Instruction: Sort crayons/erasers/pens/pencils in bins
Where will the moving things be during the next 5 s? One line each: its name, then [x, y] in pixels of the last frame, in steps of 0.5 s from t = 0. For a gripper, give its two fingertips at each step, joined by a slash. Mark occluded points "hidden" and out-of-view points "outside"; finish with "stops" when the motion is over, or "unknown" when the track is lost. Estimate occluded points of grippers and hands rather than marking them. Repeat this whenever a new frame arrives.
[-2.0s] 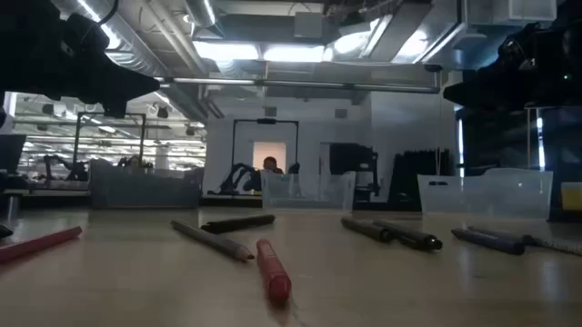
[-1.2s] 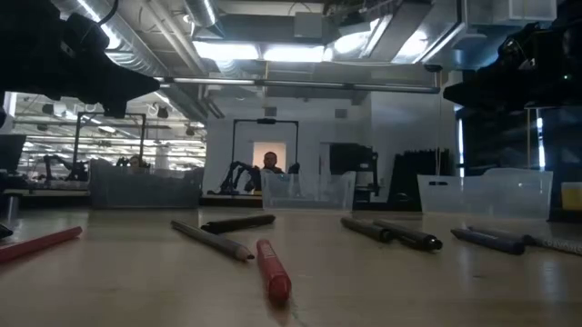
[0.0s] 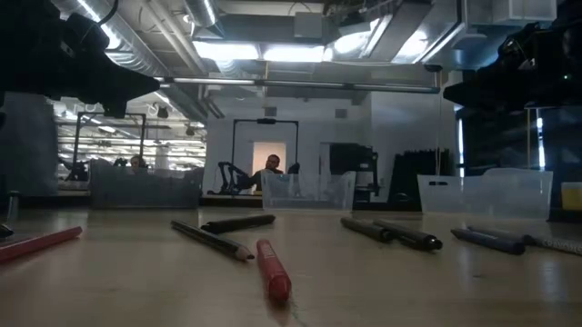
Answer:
robot's left gripper: [158, 87]/[157, 86] [158, 87]/[157, 86] [158, 87]/[157, 86] [158, 87]/[157, 86] [158, 87]/[157, 86] [158, 87]/[157, 86] [158, 87]/[157, 86] [163, 67]/[163, 66] [164, 70]/[164, 69] [164, 81]/[164, 80] [165, 90]/[166, 87]
robot's right gripper: [451, 95]/[449, 97] [451, 95]/[449, 97] [451, 95]/[449, 97] [451, 95]/[449, 97] [451, 95]/[449, 97] [451, 95]/[449, 97] [449, 87]/[448, 89] [448, 85]/[447, 88] [442, 105]/[442, 111] [436, 108]/[439, 114] [431, 117]/[436, 123]

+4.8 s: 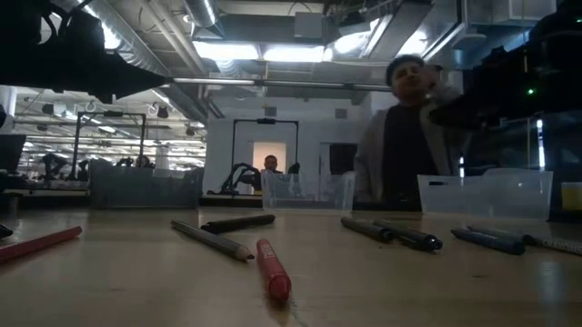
robot's left gripper: [164, 83]/[164, 82] [166, 104]/[168, 101] [166, 104]/[168, 102] [168, 110]/[169, 107] [167, 115]/[169, 112] [167, 114]/[169, 113] [168, 125]/[170, 122] [176, 127]/[177, 124] [179, 129]/[180, 126] [184, 131]/[185, 128] [190, 128]/[190, 125]
robot's right gripper: [434, 118]/[438, 124] [425, 116]/[429, 121] [419, 123]/[423, 128] [410, 122]/[413, 128] [396, 122]/[399, 127] [382, 132]/[385, 136] [377, 120]/[380, 123] [377, 117]/[380, 122] [376, 113]/[379, 118] [375, 111]/[378, 116] [372, 104]/[374, 110]

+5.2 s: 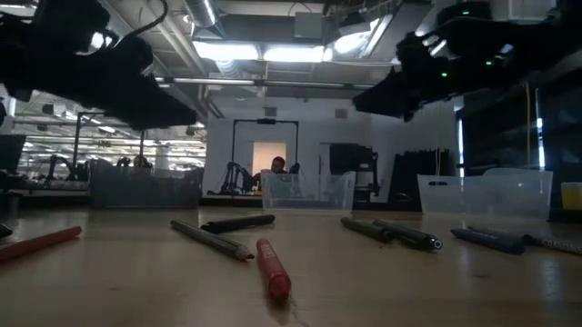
black pen: [238, 223] [238, 223] [238, 223] [239, 224] [242, 223] [244, 219] [239, 208] [233, 197] [252, 187] [284, 175] [327, 152]
robot's left gripper: [197, 121]/[198, 117] [210, 118]/[211, 114] [199, 131]/[198, 127] [178, 139]/[175, 133] [172, 129]/[169, 123] [184, 135]/[185, 130] [174, 96]/[176, 91] [165, 112]/[166, 108] [161, 140]/[161, 138] [165, 158]/[165, 155] [197, 164]/[198, 161]
robot's right gripper: [355, 103]/[357, 110] [314, 129]/[315, 133] [272, 129]/[269, 137] [242, 195]/[234, 194] [261, 240]/[255, 236] [265, 240]/[264, 240] [236, 220]/[239, 220] [237, 204]/[239, 204] [263, 193]/[265, 192] [290, 177]/[291, 176] [335, 156]/[336, 156]

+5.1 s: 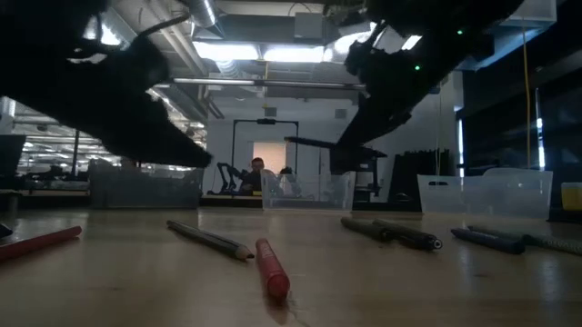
black pen: [336, 146] [366, 148] [338, 142] [339, 138] [340, 137] [322, 133] [240, 128] [166, 133] [146, 157] [142, 164] [159, 157]
robot's left gripper: [211, 165]/[213, 162] [230, 168]/[236, 167] [263, 117]/[266, 118] [307, 119]/[307, 134] [313, 130]/[313, 142] [302, 137]/[302, 138] [220, 129]/[220, 130] [155, 131]/[156, 132] [131, 157]/[132, 158] [130, 162]/[130, 163] [148, 154]/[149, 154]
robot's right gripper: [341, 151]/[343, 151] [372, 153]/[374, 153] [345, 147]/[345, 148] [339, 139]/[340, 142] [340, 140]/[341, 143] [337, 138]/[341, 143] [363, 115]/[370, 118] [381, 178]/[387, 183] [387, 176]/[390, 180] [399, 72]/[394, 79] [417, 55]/[411, 64]

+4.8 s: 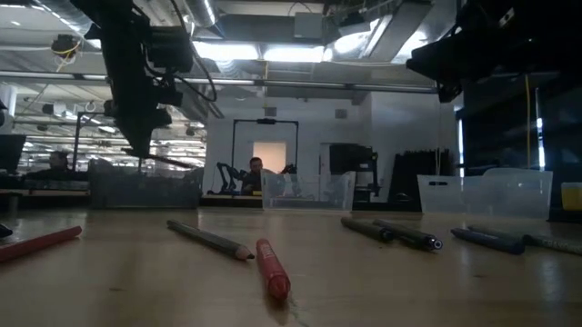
black pen: [156, 158] [162, 156] [154, 158] [151, 181] [148, 200] stops
black pen with clip: [366, 229] [366, 229] [366, 229] [366, 229] [366, 229] [366, 229] [366, 229] [366, 229] [366, 229] [366, 229] [350, 228]
robot's left gripper: [144, 157]/[145, 158] [147, 155]/[148, 156] [140, 158]/[141, 158] [125, 161]/[126, 161] [126, 160]/[130, 161] [127, 159]/[131, 161] [130, 159]/[134, 160] [166, 138]/[169, 138] [252, 133]/[256, 128] [336, 173]/[351, 168] [344, 202]/[365, 201]
robot's right gripper: [417, 56]/[411, 64] [417, 56]/[411, 65] [417, 56]/[411, 65] [417, 56]/[411, 65] [417, 56]/[411, 65] [417, 56]/[411, 65] [417, 56]/[411, 65] [417, 56]/[411, 65] [417, 57]/[411, 65] [428, 31]/[419, 42] [433, 22]/[423, 34]

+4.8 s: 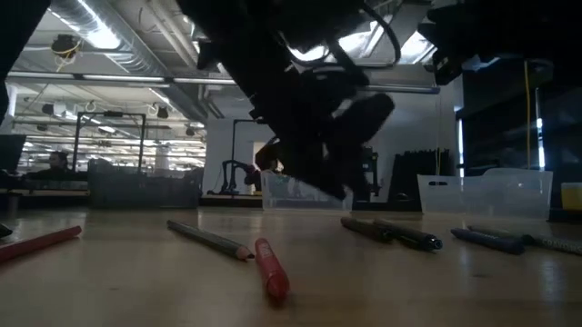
black pen with clip: [366, 229] [325, 227] [283, 225] [250, 223] [198, 170] [172, 150] [155, 141] [146, 140] [147, 156] [146, 180] [145, 199]
dark sharpened pencil: [211, 240] [211, 240] [211, 240] [209, 240] [199, 241] stops
robot's left gripper: [344, 198]/[364, 197] [330, 222]/[352, 222] [300, 232]/[316, 234] [284, 235]/[287, 237] [233, 176]/[234, 177] [209, 148]/[210, 149] [185, 150]/[185, 150] [175, 145]/[175, 146] [165, 157]/[166, 157] [159, 166]/[163, 169] [190, 162]/[196, 165]
robot's right gripper: [433, 16]/[423, 28] [433, 31]/[424, 42] [426, 41]/[418, 52] [427, 45]/[419, 55] [422, 47]/[416, 57] [423, 48]/[416, 59] [423, 50]/[416, 61] [422, 47]/[416, 58] [423, 51]/[416, 62] [420, 52]/[415, 64] [419, 54]/[414, 65]

